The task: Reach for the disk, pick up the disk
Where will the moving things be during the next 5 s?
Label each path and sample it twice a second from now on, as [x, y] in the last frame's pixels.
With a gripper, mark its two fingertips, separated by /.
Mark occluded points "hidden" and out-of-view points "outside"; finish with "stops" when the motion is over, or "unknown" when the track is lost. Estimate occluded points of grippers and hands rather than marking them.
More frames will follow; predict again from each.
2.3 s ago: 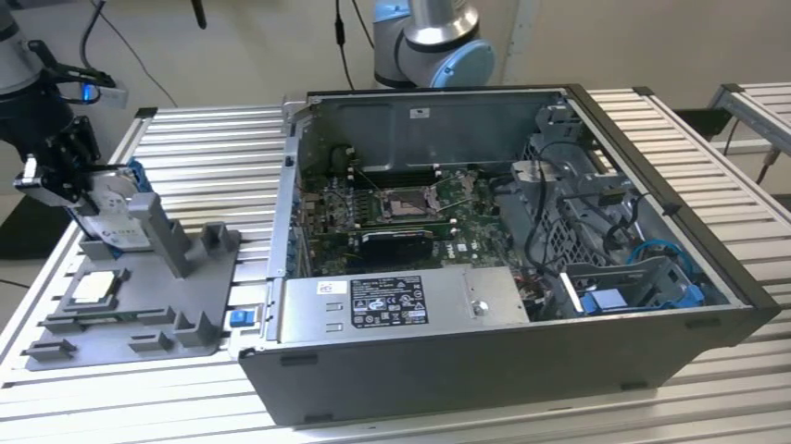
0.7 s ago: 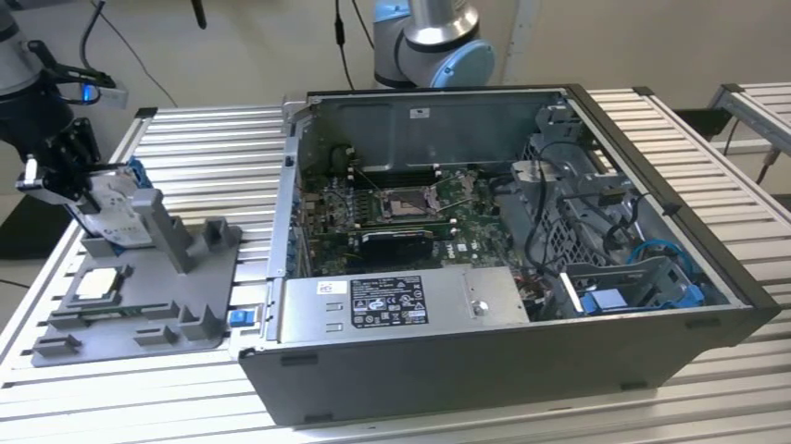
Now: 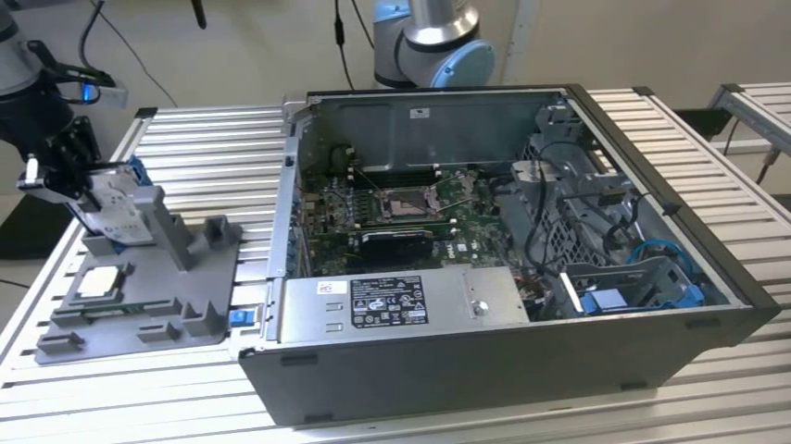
hard disk in blue caddy: [119, 206] [114, 201] [109, 195] [105, 187] [100, 179] [96, 173] [92, 168] [88, 163] [82, 153] [76, 143] [71, 135]
gripper: [102, 211]/[102, 211] [99, 206]/[99, 206] [94, 200]/[94, 200] [88, 191]/[88, 191] [83, 184]/[83, 184] [78, 178]/[78, 178] [74, 172]/[74, 172] [69, 166]/[69, 166] [64, 158]/[64, 158] [58, 150]/[58, 150] [51, 141]/[51, 141]

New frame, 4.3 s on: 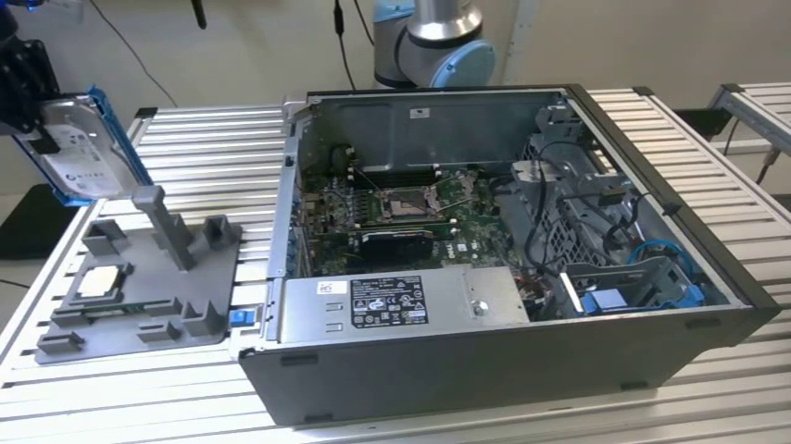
hard disk in blue caddy: [78, 147] [73, 138] [68, 130] [63, 121] [58, 112] [52, 102] [46, 92] [39, 79] [31, 66] [21, 51] [11, 33]
gripper: [60, 153]/[60, 153] [53, 145]/[53, 145] [47, 135]/[47, 135] [40, 127]/[40, 127] [34, 118]/[34, 118] [27, 109]/[27, 109] [18, 97]/[18, 97] [9, 84]/[9, 84] outside outside outside

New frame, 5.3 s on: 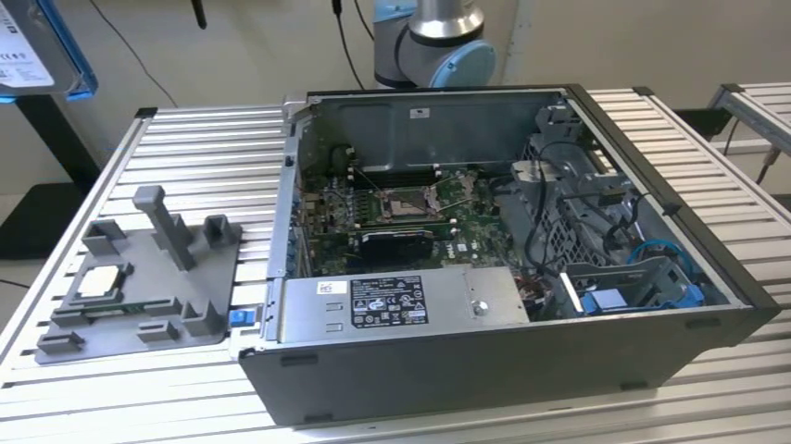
hard disk in blue caddy: [5, 22] [5, 22] [4, 21] [4, 21] [13, 20] [29, 19] [50, 18] [74, 18] [97, 17] [121, 16] [145, 15]
gripper: outside outside outside outside outside outside [8, 16]/[8, 16] [35, 16]/[35, 16] [61, 16]/[61, 16] [88, 15]/[88, 15] [113, 14]/[113, 14]

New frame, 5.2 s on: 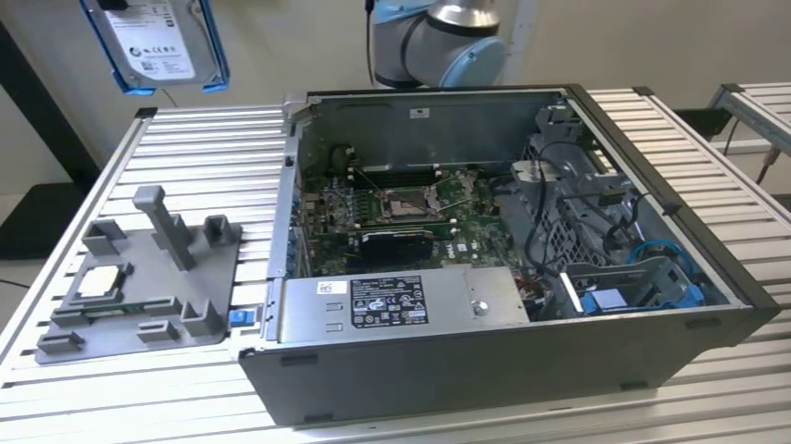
hard disk in blue caddy: [154, 15] [178, 14] [199, 14] [224, 12] [249, 10] [272, 9] [295, 7] [317, 5] [339, 4] [353, 4] [361, 4]
gripper: [124, 14]/[124, 14] [149, 14]/[149, 14] [174, 13]/[174, 13] [199, 12]/[199, 12] [223, 11]/[223, 11] [247, 11]/[247, 11] [271, 10]/[271, 10] [294, 9]/[294, 9] [317, 9]/[317, 9] [335, 8]/[335, 8] [342, 8]/[342, 8]

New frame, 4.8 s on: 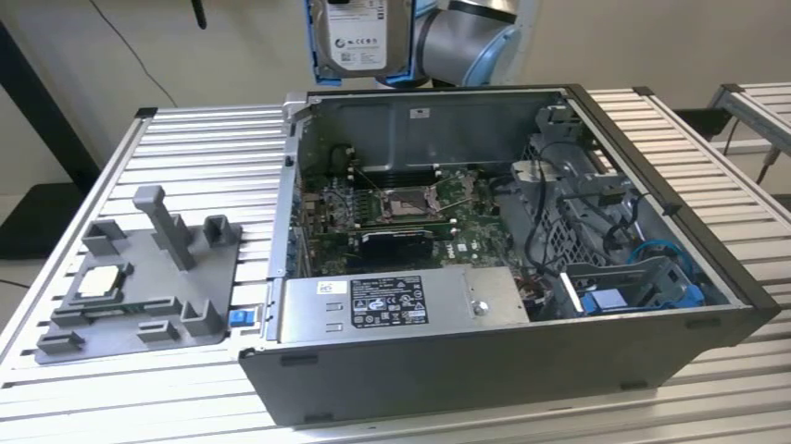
hard disk in blue caddy: [361, 4] [361, 4] [361, 4] [364, 3] [368, 2] [388, 2] [408, 1] [430, 1] [452, 0] [475, 0] [495, 0]
gripper: [341, 8]/[341, 8] [342, 8]/[342, 8] [342, 8]/[342, 8] [342, 8]/[342, 8] [349, 8]/[349, 8] [366, 7]/[366, 7] [388, 6]/[388, 6] [410, 6]/[410, 6] [432, 5]/[432, 5] [454, 4]/[454, 4] [476, 4]/[476, 4]

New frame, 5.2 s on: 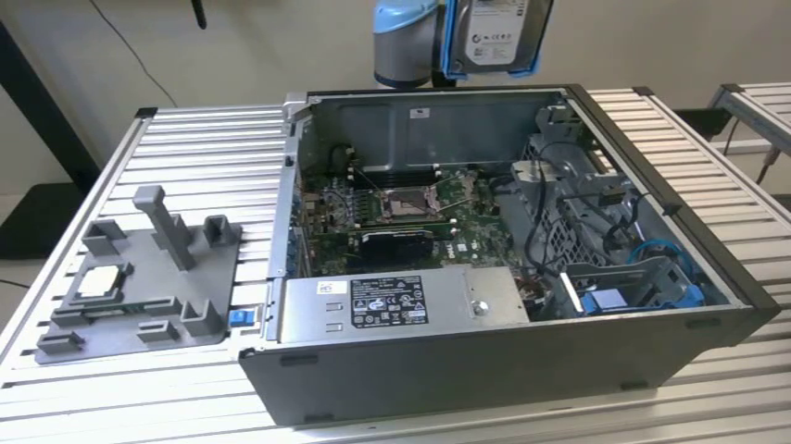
hard disk in blue caddy: [503, 0] [523, 0] [541, 0] [550, 0] [555, 0] [556, 0] [556, 0] [559, 1] [562, 2] [565, 4] [569, 7]
gripper: [484, 4]/[484, 4] [505, 3]/[505, 3] [525, 2]/[525, 2] [537, 2]/[537, 2] [538, 2]/[538, 2] [538, 2]/[538, 2] [539, 3]/[539, 3] [541, 5]/[541, 5] [544, 8]/[544, 8] [547, 11]/[547, 11] [550, 14]/[550, 14]

